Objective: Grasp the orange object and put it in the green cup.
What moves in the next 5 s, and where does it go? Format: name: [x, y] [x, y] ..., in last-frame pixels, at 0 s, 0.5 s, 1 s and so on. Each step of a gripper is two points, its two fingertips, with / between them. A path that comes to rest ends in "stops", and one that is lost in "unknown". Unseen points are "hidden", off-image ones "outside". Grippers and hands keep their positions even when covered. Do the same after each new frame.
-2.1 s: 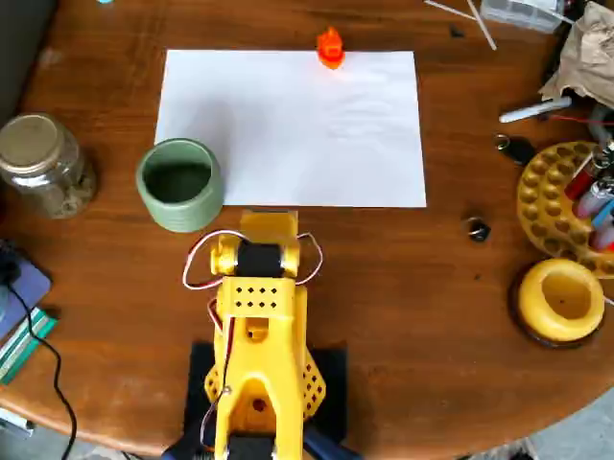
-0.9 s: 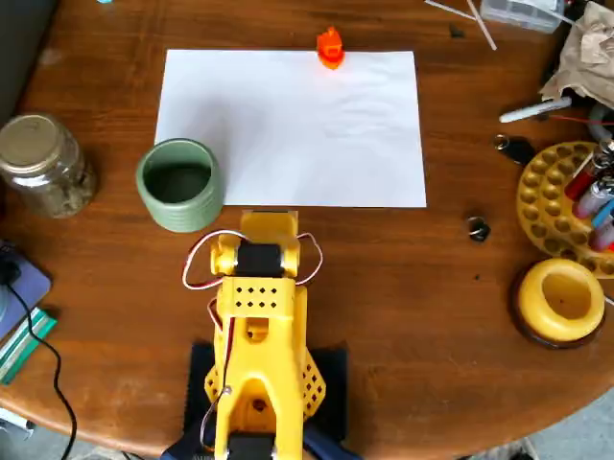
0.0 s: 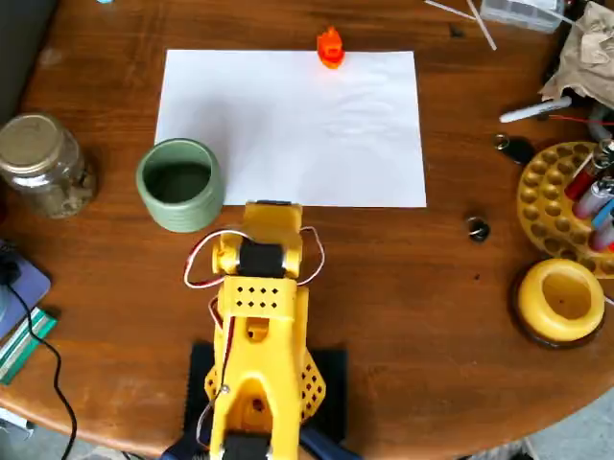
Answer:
orange toy boat: [330, 49] [330, 49] [330, 49] [330, 49] [330, 49] [330, 49] hidden hidden hidden [308, 83] [305, 80]
gripper: [279, 222]/[279, 222] [310, 116]/[310, 116] [328, 70]/[328, 70] [322, 57]/[322, 57] [314, 34]/[342, 35] [308, 34]/[338, 34] [322, 35]/[332, 36] [316, 23]/[316, 23] [297, 20]/[316, 19] [266, 55]/[305, 53] [275, 77]/[311, 76]

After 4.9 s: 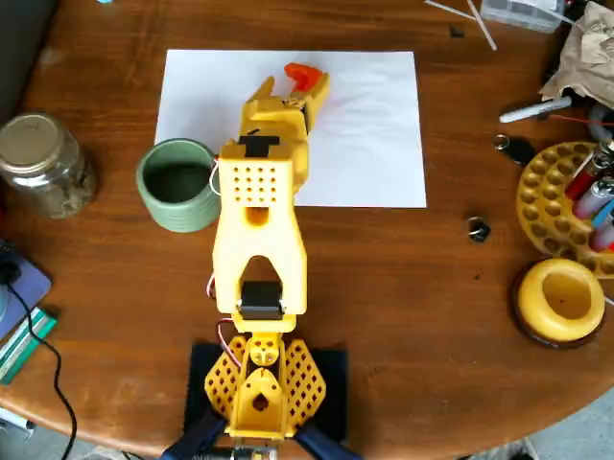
orange toy boat: [305, 80] [302, 78] [295, 70] [292, 68] [291, 69] [289, 67] [260, 53] [223, 90] [208, 122] [199, 150] [190, 177]
gripper: [275, 75]/[311, 73] [283, 88]/[313, 88] [291, 83]/[292, 83] [279, 82]/[313, 80] [274, 73]/[303, 72] [280, 69]/[288, 69] [265, 50]/[274, 50] [211, 91]/[221, 90] [185, 134]/[195, 131] [171, 164]/[189, 158] [195, 157]/[208, 154]

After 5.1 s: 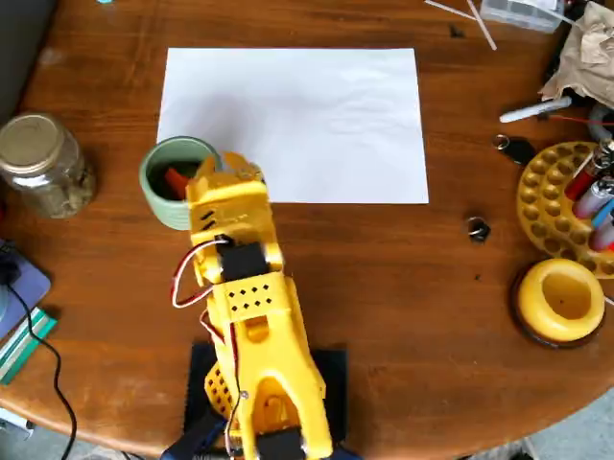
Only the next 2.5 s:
gripper: [215, 152]/[218, 151] [282, 168]/[282, 168] [271, 234]/[271, 234] stops

